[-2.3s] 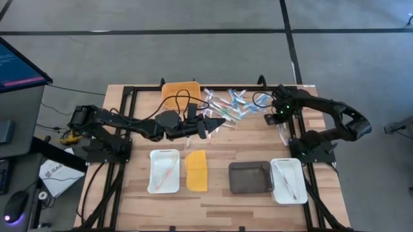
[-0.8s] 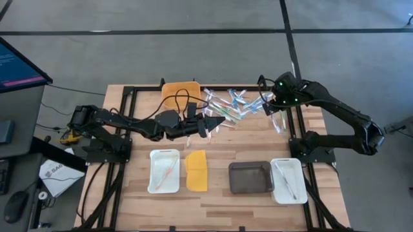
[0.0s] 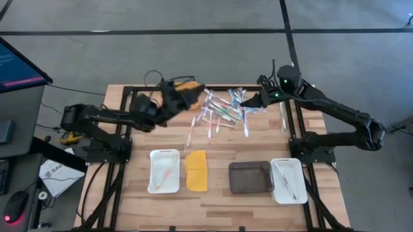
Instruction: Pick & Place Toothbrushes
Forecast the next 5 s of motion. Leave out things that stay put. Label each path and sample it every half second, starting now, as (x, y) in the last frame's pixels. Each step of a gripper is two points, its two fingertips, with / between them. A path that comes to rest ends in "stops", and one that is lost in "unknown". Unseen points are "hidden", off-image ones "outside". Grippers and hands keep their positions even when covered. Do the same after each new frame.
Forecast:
purple wrapped toothbrush: (245, 121) (240, 120) (234, 111) (243, 120) (252, 130) (231, 121) (222, 103) stops
robot's left gripper: (204, 86)/(204, 86) (207, 124)/(207, 124) (226, 131)/(226, 131) (226, 120)/(226, 120) (224, 119)/(224, 119) (220, 110)/(220, 111) (212, 110)/(212, 110) (211, 102)/(212, 103) (212, 101)/(214, 104) (214, 98)/(218, 106) (219, 98)/(221, 106)
robot's right gripper: (240, 105)/(240, 105) (236, 107)/(236, 107) (233, 113)/(232, 112) (238, 101)/(238, 100) (245, 116)/(245, 116) (224, 108)/(224, 108) (216, 95)/(216, 95) stops

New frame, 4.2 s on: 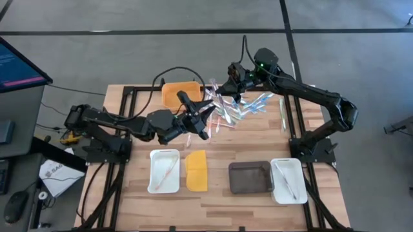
purple wrapped toothbrush: (221, 101) (221, 101) (221, 101) (221, 101) (221, 101) (221, 101) (221, 115) (220, 119) (219, 115) (211, 112) (204, 107)
robot's left gripper: (213, 100)/(215, 105) (217, 98)/(220, 107) (220, 99)/(222, 106) (221, 94)/(222, 101) (221, 96)/(222, 101) (222, 99)/(222, 100) (221, 109)/(221, 110) (221, 116)/(221, 116) (221, 115)/(221, 116) (214, 114)/(215, 114) (202, 103)/(202, 103)
robot's right gripper: (215, 93)/(215, 94) (215, 93)/(215, 93) (215, 92)/(215, 93) (215, 92)/(215, 93) (215, 92)/(215, 93) (215, 92)/(215, 93) (215, 86)/(215, 87) (216, 80)/(215, 81) (216, 81)/(215, 83) (215, 80)/(215, 81) (211, 88)/(210, 89)

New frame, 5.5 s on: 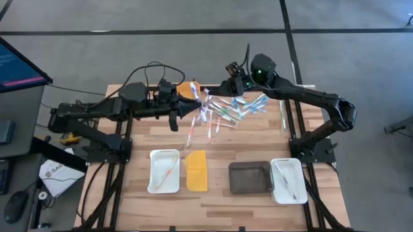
purple wrapped toothbrush: (199, 102) (200, 104) (200, 104) (202, 102) (204, 101) (203, 102) (204, 104) (209, 108) (229, 116) (261, 126) (279, 148)
robot's left gripper: (201, 103)/(201, 104) (202, 106)/(202, 106) (203, 105)/(203, 106) (203, 100)/(203, 100) (206, 101)/(206, 101) (205, 101)/(205, 101) (205, 104)/(205, 106) (201, 109)/(202, 112) (200, 113)/(201, 115) (200, 101)/(201, 103) (203, 105)/(205, 107)
robot's right gripper: (209, 93)/(208, 93) (211, 99)/(205, 96) (208, 113)/(204, 109) (203, 112)/(201, 108) (202, 110)/(200, 106) (201, 109)/(201, 108) (201, 110)/(201, 110) (204, 114)/(204, 114) (229, 117)/(229, 117) (262, 131)/(262, 130) (280, 152)/(280, 152)

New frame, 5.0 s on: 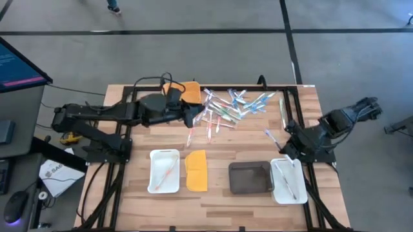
purple wrapped toothbrush: (279, 148) (283, 169) (286, 175) (285, 177) stops
robot's left gripper: (203, 105)/(205, 107) (213, 122)/(215, 124) (214, 124)/(216, 126) (215, 129)/(217, 131) stops
robot's right gripper: (280, 152)/(280, 152) (285, 175)/(285, 174) (288, 180)/(288, 180) (286, 182)/(287, 182) (288, 182)/(288, 181) (286, 183)/(288, 181) (284, 186)/(289, 183) (286, 187)/(290, 183) (288, 187)/(291, 184) (276, 176)/(278, 174) (264, 162)/(266, 161)

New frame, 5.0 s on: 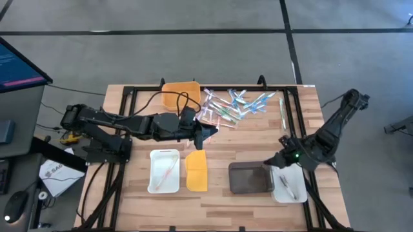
robot's left gripper: (216, 127)/(218, 130) (216, 123)/(218, 126) (217, 118)/(218, 120) (217, 117)/(217, 120) (217, 116)/(217, 119) (211, 113)/(212, 117) (205, 111)/(205, 115) (204, 110)/(205, 114) (204, 112)/(205, 116) stops
robot's right gripper: (264, 162)/(266, 161) (255, 143)/(256, 143) (253, 123)/(256, 124) (257, 108)/(259, 109) (263, 99)/(265, 102) (258, 104)/(262, 106) (256, 109)/(260, 111) (254, 104)/(257, 106) (243, 97)/(246, 95) (251, 110)/(251, 106) (252, 113)/(251, 109)

